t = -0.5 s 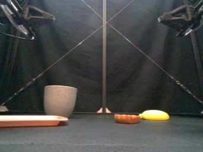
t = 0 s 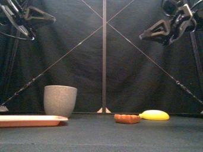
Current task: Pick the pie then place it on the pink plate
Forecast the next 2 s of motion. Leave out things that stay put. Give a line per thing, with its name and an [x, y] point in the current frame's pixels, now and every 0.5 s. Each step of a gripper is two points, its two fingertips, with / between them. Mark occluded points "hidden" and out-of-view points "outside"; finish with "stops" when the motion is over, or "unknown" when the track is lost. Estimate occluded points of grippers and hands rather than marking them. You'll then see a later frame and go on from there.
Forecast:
left gripper: [55, 19]/[55, 21] [56, 20]/[55, 22] [56, 22]/[55, 24] [56, 24]/[55, 26] [56, 26]/[55, 28]
right gripper: [140, 37]/[141, 39] [124, 47]/[125, 59] [129, 71]/[125, 78] [133, 95]/[124, 96] [138, 118]/[124, 115]

